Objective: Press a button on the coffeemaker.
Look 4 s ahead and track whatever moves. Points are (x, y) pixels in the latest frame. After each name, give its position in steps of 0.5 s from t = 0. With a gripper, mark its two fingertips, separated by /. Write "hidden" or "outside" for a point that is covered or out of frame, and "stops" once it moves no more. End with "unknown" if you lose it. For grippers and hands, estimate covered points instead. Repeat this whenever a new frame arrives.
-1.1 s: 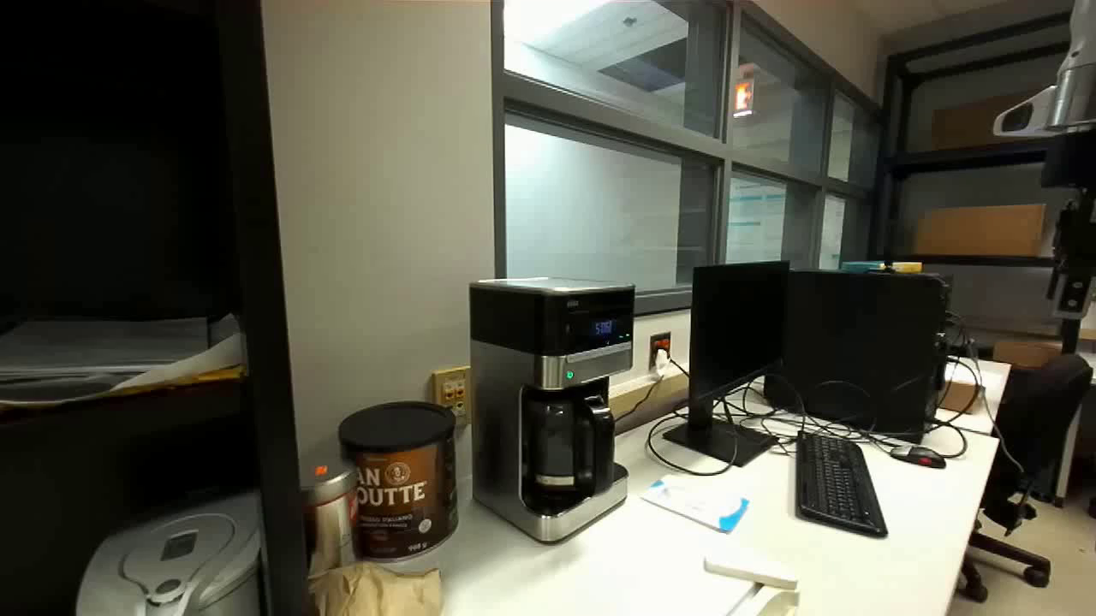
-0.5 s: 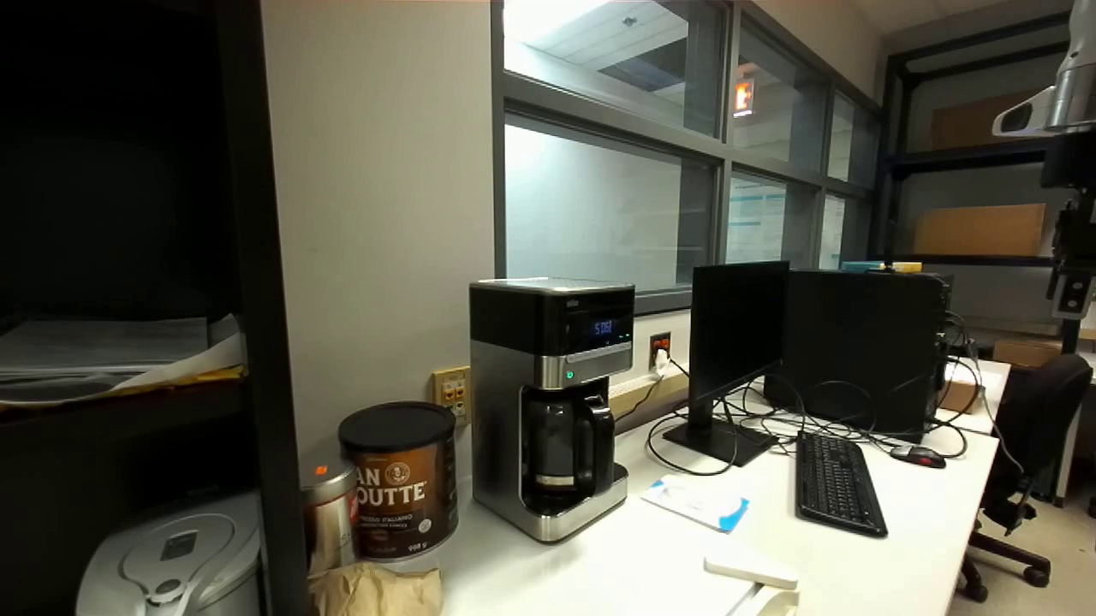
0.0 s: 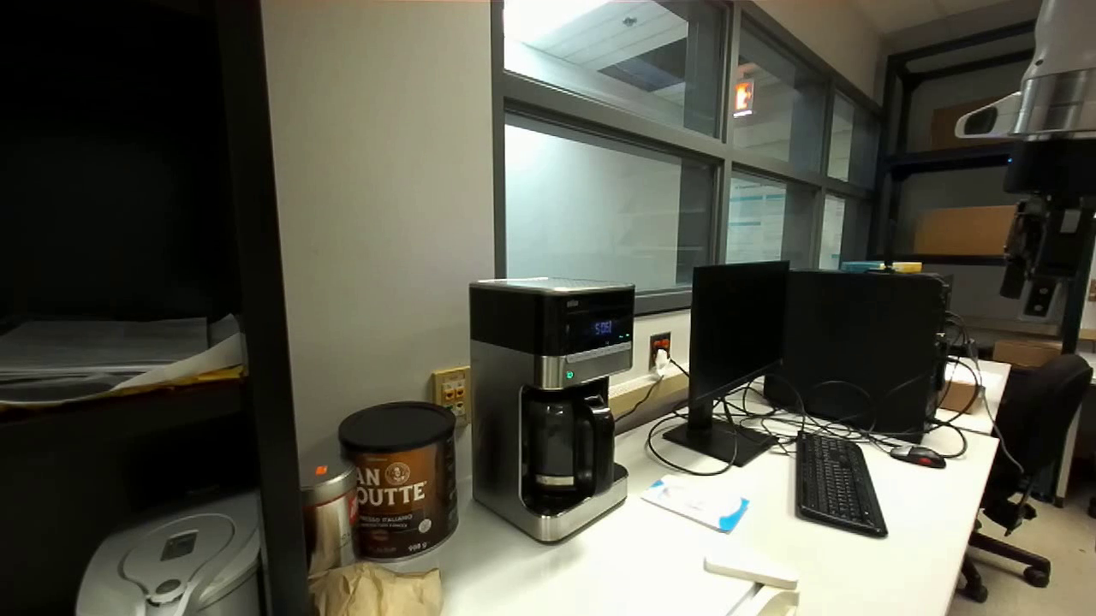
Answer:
black two-finger robot gripper: (1034, 315)/(1009, 296) (931, 318)/(903, 293) (820, 318)/(807, 303) (755, 327)/(744, 318) (706, 335)/(698, 330) (683, 341)/(676, 337) (661, 347)/(654, 344) (647, 348)/(640, 343) (637, 351)/(630, 346)

